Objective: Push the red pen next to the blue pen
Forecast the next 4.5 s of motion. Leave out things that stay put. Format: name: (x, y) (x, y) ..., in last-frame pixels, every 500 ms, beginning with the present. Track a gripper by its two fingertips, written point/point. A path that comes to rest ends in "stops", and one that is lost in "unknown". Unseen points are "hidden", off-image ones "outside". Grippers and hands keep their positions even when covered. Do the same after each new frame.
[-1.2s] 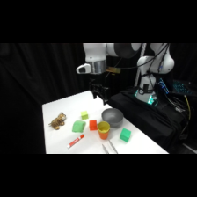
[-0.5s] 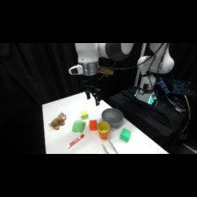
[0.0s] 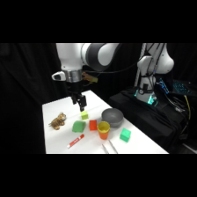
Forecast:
red and white marker pen: (76, 141) (76, 141) (76, 141) (76, 141) (78, 143) (86, 148) (100, 152) (101, 152) (103, 153) (104, 153)
robot gripper: (74, 104)/(82, 111) (71, 115)/(76, 119) (69, 126)/(71, 127) (74, 134)/(76, 135) (76, 140)/(78, 141) (79, 147)/(80, 148) outside outside outside (96, 131)/(98, 132)

